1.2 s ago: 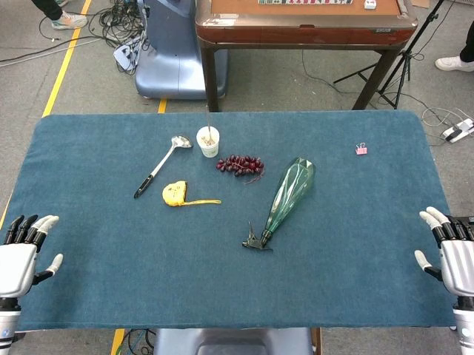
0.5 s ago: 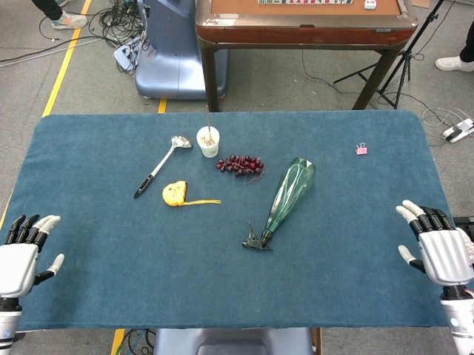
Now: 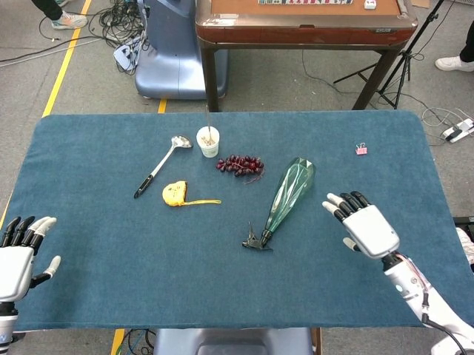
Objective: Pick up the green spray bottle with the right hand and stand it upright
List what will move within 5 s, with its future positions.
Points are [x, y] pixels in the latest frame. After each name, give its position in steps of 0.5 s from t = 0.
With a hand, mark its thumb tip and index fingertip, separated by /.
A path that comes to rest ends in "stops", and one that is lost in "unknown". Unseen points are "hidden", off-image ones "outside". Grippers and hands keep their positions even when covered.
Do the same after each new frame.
green spray bottle: [284, 201] [284, 201] [284, 201] [285, 201] [282, 199] [277, 197] [272, 195] [271, 199] [268, 203] stops
left robot hand: [58, 257]/[56, 219] [55, 258]/[50, 220] [53, 257]/[48, 219] [51, 257]/[45, 219] [49, 258]/[43, 220] [49, 258]/[43, 220] [50, 258]/[45, 220] [51, 258]/[46, 221] stops
right robot hand: [344, 240]/[324, 203] [295, 221]/[278, 204] [280, 226]/[263, 213] [277, 226]/[262, 214] [273, 222]/[259, 210] [267, 215]/[258, 197] [265, 208]/[263, 185] [273, 204]/[267, 186] [270, 210]/[263, 188] [273, 219]/[264, 178] [276, 222]/[269, 173]

